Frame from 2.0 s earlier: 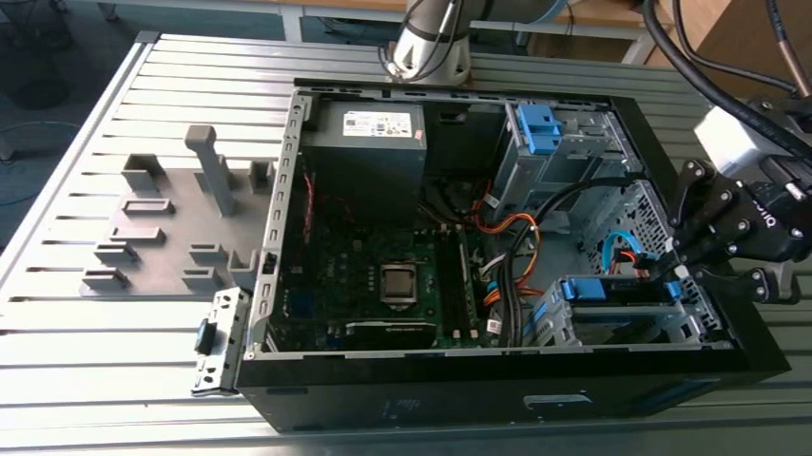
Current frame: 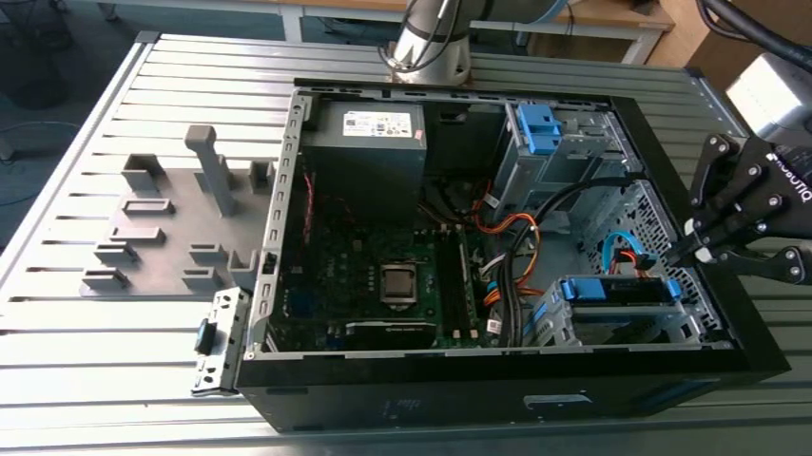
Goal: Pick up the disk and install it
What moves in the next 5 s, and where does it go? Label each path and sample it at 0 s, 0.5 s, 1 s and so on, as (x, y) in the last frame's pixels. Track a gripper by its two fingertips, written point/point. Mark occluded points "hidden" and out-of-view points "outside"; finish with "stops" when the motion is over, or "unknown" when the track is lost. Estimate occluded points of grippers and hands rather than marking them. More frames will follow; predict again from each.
gripper: (681, 260)/(681, 261) (681, 260)/(681, 260) (678, 253)/(684, 267) (675, 244)/(690, 276) (664, 245)/(679, 278) (655, 242)/(669, 274) (649, 246)/(662, 277) (648, 247)/(661, 278) (648, 251)/(658, 275) (651, 260)/(654, 266) (651, 260)/(653, 266)

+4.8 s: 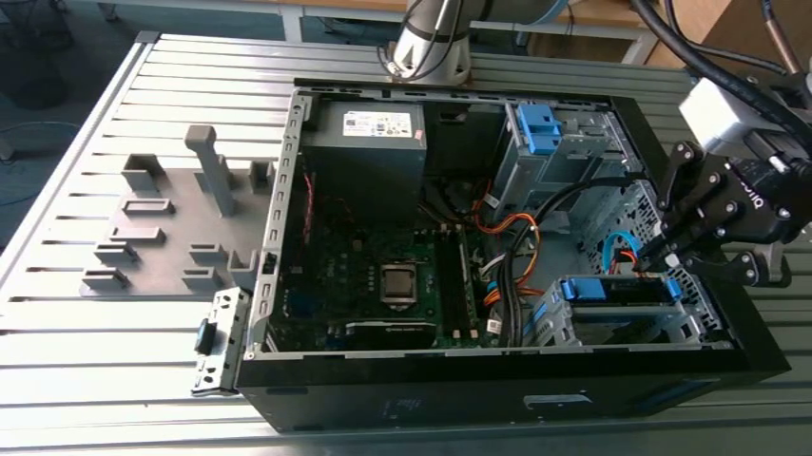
gripper: (651, 260)/(654, 266) (647, 261)/(649, 267) (642, 265)/(645, 271) (639, 269)/(641, 275) (638, 271)/(640, 277) (638, 273)/(640, 279) (636, 275)/(638, 281) stops

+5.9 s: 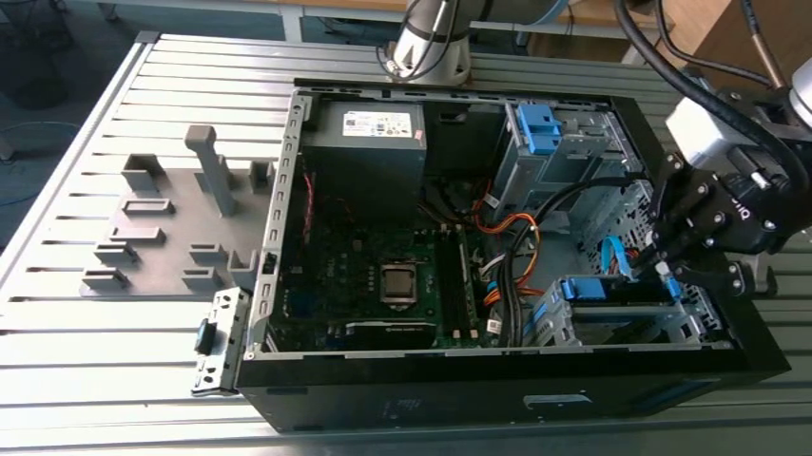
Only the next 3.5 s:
gripper: (642, 265)/(647, 277) (641, 272)/(641, 273) (638, 275)/(638, 276) (637, 279)/(637, 279) (636, 280)/(637, 281) (644, 274)/(645, 275) (654, 271)/(654, 272) (663, 264)/(663, 265)

